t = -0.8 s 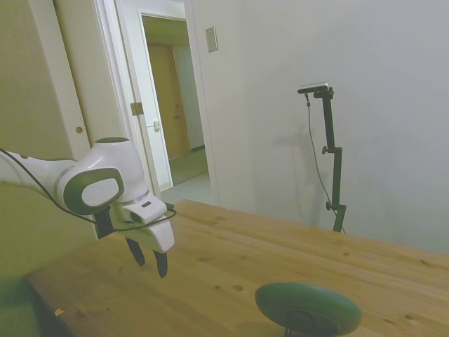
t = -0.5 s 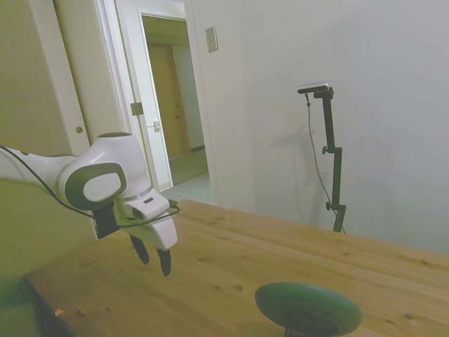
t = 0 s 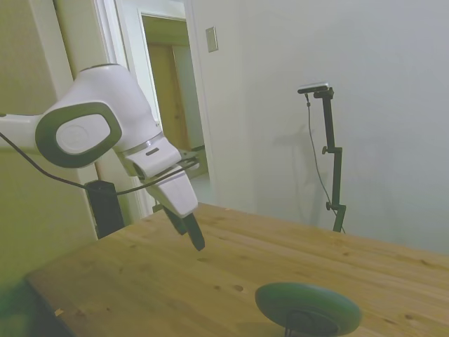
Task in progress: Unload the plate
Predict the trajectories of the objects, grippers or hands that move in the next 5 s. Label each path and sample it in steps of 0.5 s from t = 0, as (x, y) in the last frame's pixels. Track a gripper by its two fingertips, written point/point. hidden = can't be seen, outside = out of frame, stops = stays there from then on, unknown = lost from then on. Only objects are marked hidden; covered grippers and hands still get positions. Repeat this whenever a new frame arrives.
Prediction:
green plate: (308, 311) (308, 311) (308, 311) (308, 311) (308, 311) (308, 311) (308, 311) (307, 313) (304, 301) (278, 249) (238, 233)
gripper: (200, 246)/(184, 232) (260, 256)/(243, 237) (288, 279)/(273, 258) (328, 295)/(310, 271) (332, 311)/(314, 287) (328, 317)/(310, 293) (322, 321)/(308, 302) (322, 312)/(317, 305) (323, 302)/(323, 302) (310, 254)/(310, 254) (261, 227)/(261, 227)

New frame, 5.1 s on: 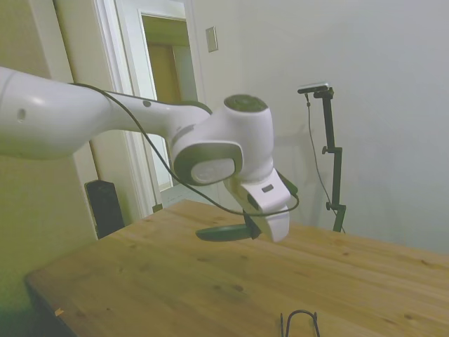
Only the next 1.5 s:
green plate: (229, 232) (239, 261) (244, 268) (245, 269)
gripper: (256, 233)/(256, 233) (264, 266)/(264, 266) (272, 282)/(272, 282) (274, 283)/(272, 281)

